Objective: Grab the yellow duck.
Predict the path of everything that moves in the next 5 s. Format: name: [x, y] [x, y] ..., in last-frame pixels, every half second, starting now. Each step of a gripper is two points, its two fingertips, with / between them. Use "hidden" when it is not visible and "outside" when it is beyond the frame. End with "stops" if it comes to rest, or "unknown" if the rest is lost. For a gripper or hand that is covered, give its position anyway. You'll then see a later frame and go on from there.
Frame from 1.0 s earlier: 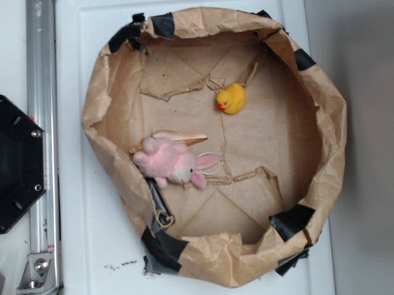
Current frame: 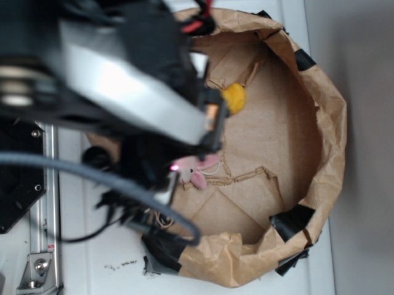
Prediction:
black robot gripper: [165, 192]/[197, 66] [210, 151]/[241, 65] [211, 139]/[241, 60] [211, 141]/[242, 61] [211, 152]/[243, 69] [207, 159]/[238, 79] [206, 163]/[238, 86] [209, 164]/[242, 89] [214, 161]/[248, 86] [213, 148]/[249, 74] [205, 112]/[236, 49]

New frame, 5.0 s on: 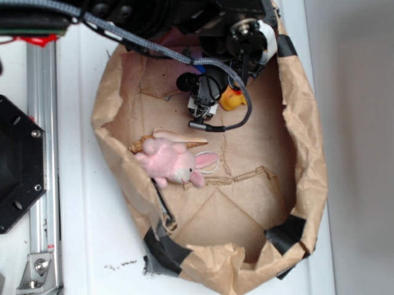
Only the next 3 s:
yellow rubber duck: [231, 96] [231, 94] hidden hidden [223, 94] stops
black robot gripper: [205, 112]/[236, 49] [206, 116]/[237, 50] [210, 128]/[237, 55] [218, 134]/[237, 59] [219, 135]/[231, 64] [222, 119]/[231, 76] [220, 117]/[229, 79]

